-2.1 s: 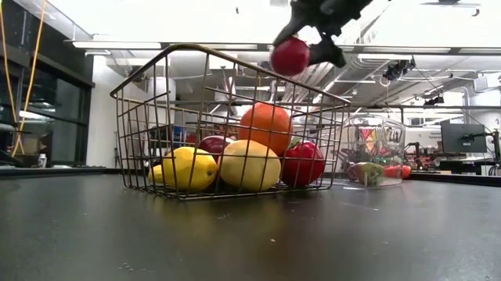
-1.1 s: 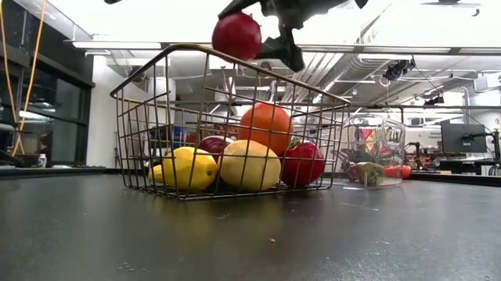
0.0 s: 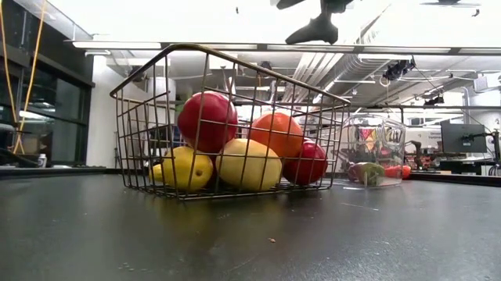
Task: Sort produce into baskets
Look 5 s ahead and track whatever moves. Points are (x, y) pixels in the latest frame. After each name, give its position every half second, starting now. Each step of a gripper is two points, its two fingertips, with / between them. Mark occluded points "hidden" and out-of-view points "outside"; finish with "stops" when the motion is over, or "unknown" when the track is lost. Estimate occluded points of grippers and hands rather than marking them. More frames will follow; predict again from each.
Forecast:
left gripper: outside outside outside outside outside outside outside (336, 64)/(313, 93) (281, 39)/(262, 69) outside outside
right gripper: (277, 7)/(285, 41) (276, 14)/(283, 48) (275, 21)/(282, 54) (275, 21)/(282, 54) (275, 21)/(282, 54) outside outside outside outside (319, 0)/(323, 3) (319, 0)/(323, 4)

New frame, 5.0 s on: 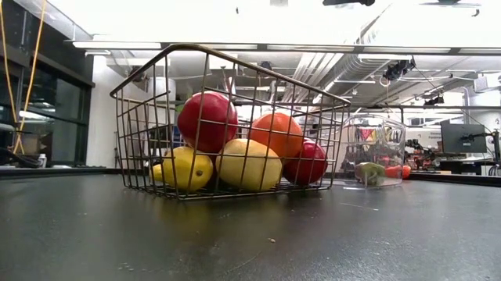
white garlic bulb: hidden hidden hidden (113, 9) (294, 63) (356, 165) (352, 168) stops
left gripper: outside outside outside outside (294, 37)/(280, 48) (301, 52)/(288, 65) (255, 24)/(243, 43) (227, 8)/(216, 31) stops
right gripper: (319, 0)/(323, 4) (319, 0)/(323, 4) (319, 0)/(323, 5) (320, 0)/(324, 6) (323, 0)/(327, 9) (329, 0)/(334, 14) outside outside outside outside outside

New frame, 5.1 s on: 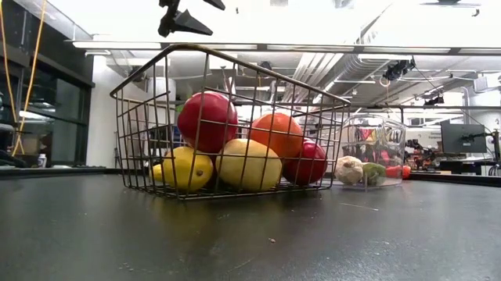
green cucumber: hidden (481, 61) (391, 105) (332, 148) (329, 158) stops
orange carrot: (393, 171) (393, 171) (393, 171) (393, 171) (393, 171) (393, 171) (393, 171) (393, 171) (396, 171) (391, 164) (355, 98)
left gripper: (225, 9)/(213, 34) outside (192, 0)/(186, 9) (189, 0)/(182, 12) (193, 9)/(186, 25) (214, 57)/(200, 69) (223, 89)/(205, 98) (220, 94)/(203, 103) (212, 95)/(197, 106) (212, 91)/(196, 105) (222, 51)/(217, 71)
right gripper: outside outside (348, 66)/(366, 67) (308, 61)/(328, 68) (355, 115)/(381, 116) (359, 147)/(386, 147) (363, 170)/(391, 170) (370, 179)/(397, 179) (378, 183)/(403, 185) (379, 170)/(397, 172) (349, 98)/(363, 101)

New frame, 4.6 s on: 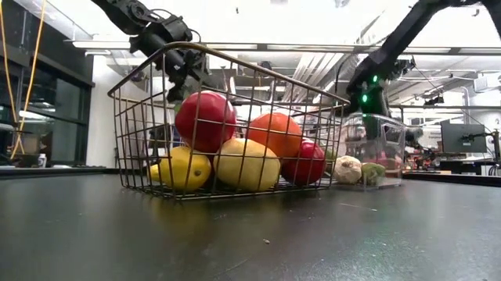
orange carrot: (389, 162) (347, 82) (340, 86) (339, 102) (359, 154) stops
left gripper: (213, 91)/(196, 105) (225, 41)/(222, 63) outside outside outside outside (128, 24)/(128, 27) (130, 36)/(130, 39) (132, 45)/(132, 48) (133, 49)/(133, 52) (133, 50)/(133, 53)
right gripper: (379, 167)/(395, 169) (341, 81)/(355, 84) (328, 88)/(342, 87) (318, 93)/(331, 92) (320, 86)/(334, 93) (339, 52)/(346, 64) (372, 45)/(376, 48) (416, 22)/(420, 25) (418, 33)/(419, 36) (408, 54)/(408, 57) (397, 69)/(398, 72)

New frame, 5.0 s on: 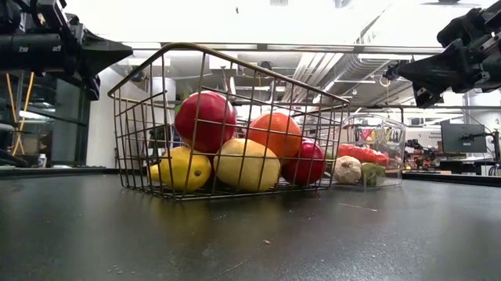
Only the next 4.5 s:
left gripper: (133, 50)/(133, 53) (133, 63)/(133, 66) stops

